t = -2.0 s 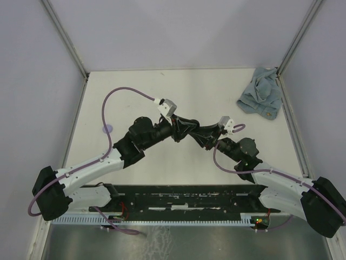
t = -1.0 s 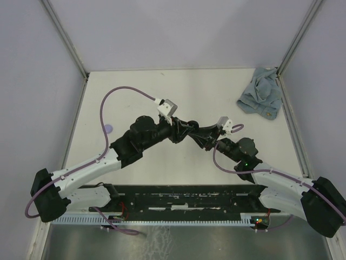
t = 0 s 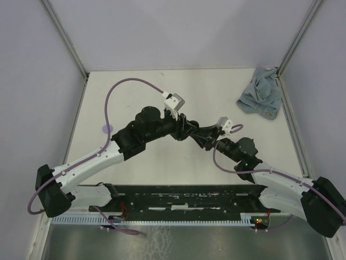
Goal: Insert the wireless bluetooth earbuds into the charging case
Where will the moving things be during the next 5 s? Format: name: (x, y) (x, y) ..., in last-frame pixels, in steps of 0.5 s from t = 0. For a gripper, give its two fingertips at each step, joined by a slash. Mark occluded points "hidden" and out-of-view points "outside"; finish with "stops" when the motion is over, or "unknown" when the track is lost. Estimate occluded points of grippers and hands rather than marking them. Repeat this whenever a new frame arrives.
black charging case: (193, 127) (192, 128) (188, 129) (186, 132) (187, 131) (196, 128) (207, 130) (211, 134) stops
robot's left gripper: (191, 123)/(197, 128) (189, 122)/(197, 129) (177, 117)/(187, 124) (186, 125)/(191, 133) (185, 127)/(189, 135) (168, 119)/(177, 125) (136, 118)/(151, 121) (118, 119)/(133, 119) (110, 120)/(125, 117) (105, 120)/(120, 116) (96, 127)/(109, 121)
robot's right gripper: (189, 132)/(191, 128) (188, 134)/(191, 130) (184, 135)/(186, 131) (182, 137)/(184, 133) (184, 136)/(185, 132) (195, 130)/(198, 128) (207, 133)/(210, 134) (208, 136)/(211, 138) (210, 136)/(218, 139) (210, 132)/(221, 133) (208, 128)/(220, 129)

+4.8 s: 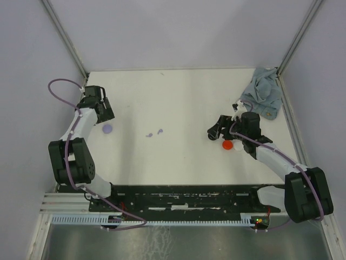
purple charging case: (108, 129) (108, 129) (110, 128) (132, 127) (153, 128) (172, 129) (176, 127) (176, 127) (175, 127) (178, 127) (185, 134)
robot's left gripper: (96, 124)/(110, 119) (101, 131)/(113, 125) (107, 130)/(115, 126) (130, 127)/(137, 123) (156, 127)/(161, 121) (172, 128)/(175, 122) (175, 126)/(176, 120) (175, 126)/(176, 120) (175, 128)/(177, 120) (159, 120)/(167, 116) (169, 124)/(180, 132)
robot's right gripper: (209, 130)/(221, 131) (208, 129)/(220, 129) (208, 129)/(220, 129) (204, 130)/(215, 127) (194, 136)/(203, 131) (180, 139)/(189, 132) (175, 135)/(183, 129) (173, 129)/(180, 123) (176, 127)/(176, 126) (180, 128)/(181, 127) (190, 137)/(191, 135)

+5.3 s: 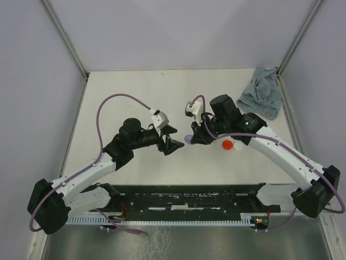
purple charging case: (189, 139) (188, 144) (187, 147) (186, 147) (184, 146) (184, 143) (183, 140) (180, 135) stops
robot's left gripper: (178, 131)/(184, 144) (186, 142)/(187, 151) (186, 147)/(186, 150) (186, 147)/(186, 151) (185, 145)/(185, 149) (184, 144)/(184, 148) (180, 142)/(181, 145) (178, 134)/(180, 138) stops
robot's right gripper: (192, 140)/(193, 138) (191, 145)/(191, 143) (190, 147)/(190, 145) (187, 147)/(188, 145) (186, 147)/(187, 141) (187, 140)/(189, 133) (190, 133)/(195, 124) (186, 139)/(191, 130) (180, 141)/(182, 131) (178, 142)/(179, 135) (178, 141)/(179, 136)

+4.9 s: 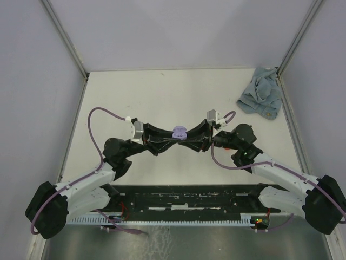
purple charging case: (180, 133) (179, 133) (178, 133) (177, 134) (177, 133) (177, 131) (179, 132) (186, 139) (192, 141) stops
robot's left gripper: (179, 134)/(180, 138) (179, 134)/(180, 138) (177, 134)/(179, 142) (175, 134)/(176, 139) (174, 133)/(175, 137) (174, 132)/(175, 135) (170, 130)/(173, 138) (154, 127)/(163, 129) (147, 133)/(157, 135) (148, 131)/(154, 135) (149, 133)/(153, 136)
robot's right gripper: (178, 142)/(179, 136) (178, 141)/(179, 136) (178, 140)/(178, 136) (177, 142)/(178, 138) (176, 140)/(177, 136) (175, 138)/(175, 132) (177, 139)/(178, 134) (186, 145)/(187, 141) (191, 147)/(193, 143) stops

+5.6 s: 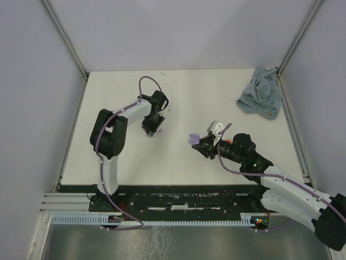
robot's left gripper: (149, 134)/(152, 136) (151, 137)/(152, 137) (158, 130)/(159, 131) (169, 129)/(171, 129) (183, 130)/(184, 130) (191, 132)/(192, 133) (191, 131)/(192, 132) (193, 132)/(194, 133) (190, 132)/(192, 132) (187, 133)/(191, 133) (185, 131)/(191, 132)

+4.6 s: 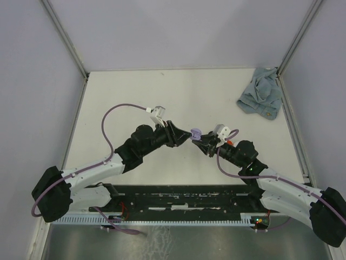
robot's left gripper: (186, 133)/(191, 133) (187, 128)/(192, 129) (191, 134)/(194, 135) (191, 135)/(195, 136) (190, 136)/(193, 136) (193, 136)/(195, 137) (191, 134)/(192, 134) (192, 134)/(194, 135) stops

